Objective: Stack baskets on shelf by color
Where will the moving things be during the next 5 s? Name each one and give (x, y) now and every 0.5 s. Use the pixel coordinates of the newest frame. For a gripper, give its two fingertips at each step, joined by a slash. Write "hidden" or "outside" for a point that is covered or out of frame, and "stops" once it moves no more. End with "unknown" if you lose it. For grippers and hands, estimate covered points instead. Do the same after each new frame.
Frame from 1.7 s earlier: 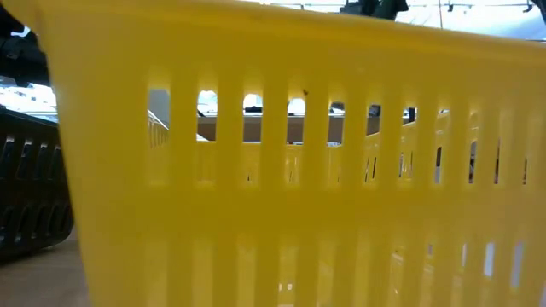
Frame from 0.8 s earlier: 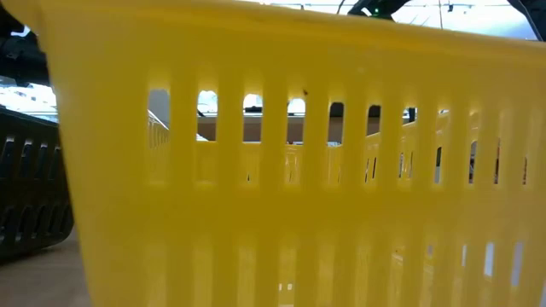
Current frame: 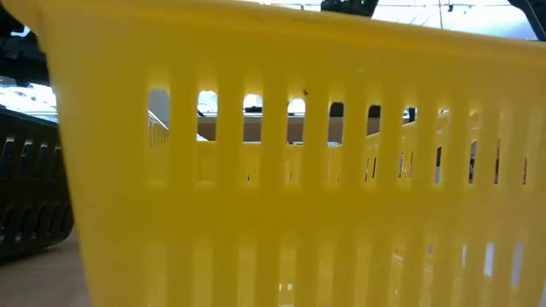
left gripper: (115, 72)/(128, 72) (115, 72)/(128, 72) (115, 72)/(128, 72) (115, 72)/(128, 72) (115, 72)/(128, 72) (115, 72)/(128, 72) (115, 72)/(128, 72) (115, 71)/(128, 71) (115, 69)/(128, 69) (114, 65)/(128, 65) (109, 62)/(128, 62)
right gripper: (336, 124)/(357, 124) (336, 124)/(354, 124) (338, 123)/(353, 123) (345, 114)/(361, 114) (363, 77)/(380, 77) outside outside outside (440, 13)/(454, 23) (440, 1)/(467, 34) (448, 22)/(468, 47)

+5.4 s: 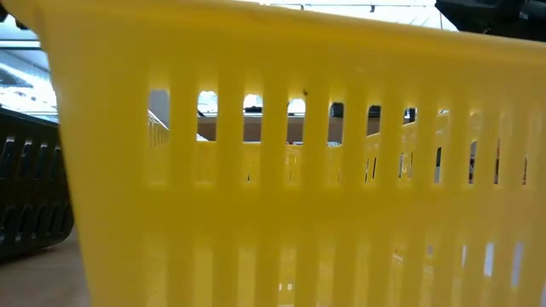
left gripper: (102, 68)/(128, 68) (97, 91)/(125, 91) (91, 114)/(122, 114) (85, 136)/(119, 136) (96, 139)/(130, 139) (107, 145)/(139, 145) (115, 154)/(145, 154) (115, 157)/(145, 157) (128, 166)/(149, 166) (149, 166)/(155, 166) (160, 119)/(165, 119)

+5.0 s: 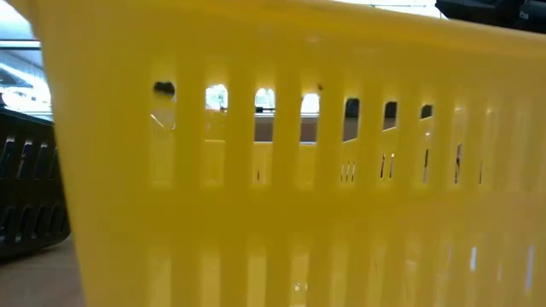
yellow slotted basket: (189, 141) (207, 111) (225, 82) (227, 81) (220, 97) stops
left gripper: (160, 119)/(165, 119) (181, 95)/(186, 95) (202, 70)/(207, 70) (206, 72)/(211, 72) (200, 88)/(206, 88) (197, 90)/(206, 90) (191, 86)/(208, 86) (184, 71)/(205, 71) (175, 59)/(200, 59) (154, 65)/(186, 65) (143, 106)/(180, 106)

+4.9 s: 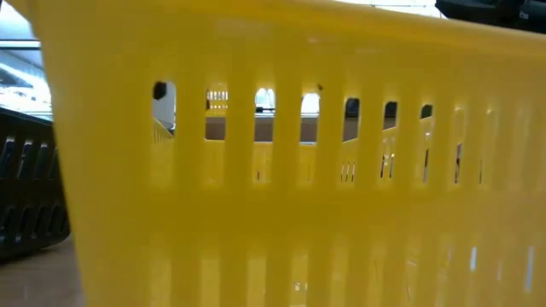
yellow slotted basket: hidden hidden hidden (243, 186) (246, 167) (258, 106) hidden hidden (220, 88) (220, 95) (220, 97)
left gripper: (141, 102)/(179, 102) (154, 122)/(185, 122) (166, 142)/(191, 142) (179, 162)/(196, 162) (195, 149)/(200, 149) (220, 90)/(226, 90) (212, 42)/(217, 42) (204, 60)/(209, 60) (199, 80)/(205, 80) (194, 85)/(206, 85) (191, 76)/(207, 76)

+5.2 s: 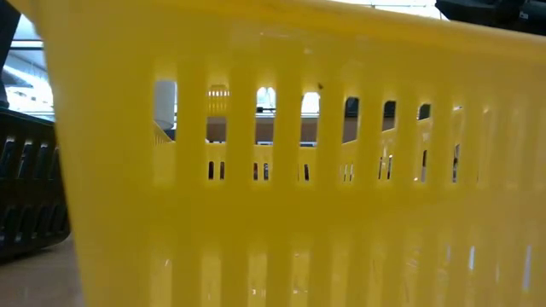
yellow slotted basket: (315, 171) (315, 171) (315, 171) (316, 171) (264, 170) (206, 101) (238, 18) (232, 53) (228, 55) (217, 78) (218, 90)
left gripper: (189, 68)/(208, 68) (188, 49)/(215, 49) (216, 81)/(253, 81) (230, 142)/(268, 143) (230, 173)/(252, 174) (228, 100)/(234, 100) (215, 17)/(220, 17) (214, 52)/(219, 51) (212, 56)/(217, 55) (213, 71)/(219, 70) (221, 70)/(226, 69)

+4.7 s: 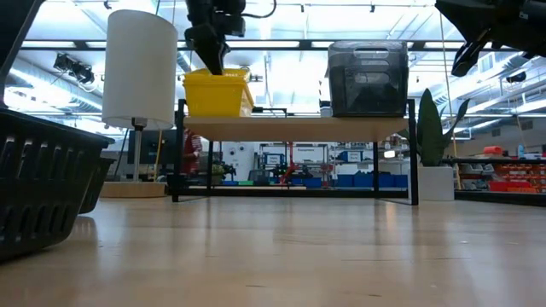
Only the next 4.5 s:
black slotted basket: (49, 181) (49, 181) (49, 181) (49, 181) (49, 181) (50, 181) (51, 181) (47, 174) (118, 82) (263, 0)
left gripper: (215, 80)/(222, 79) (224, 64)/(229, 62) (199, 31)/(221, 23) (126, 98)/(166, 82) (80, 145)/(126, 111) (71, 156)/(109, 111) (64, 169)/(83, 154) (56, 166)/(66, 163) (113, 64)/(121, 63) outside

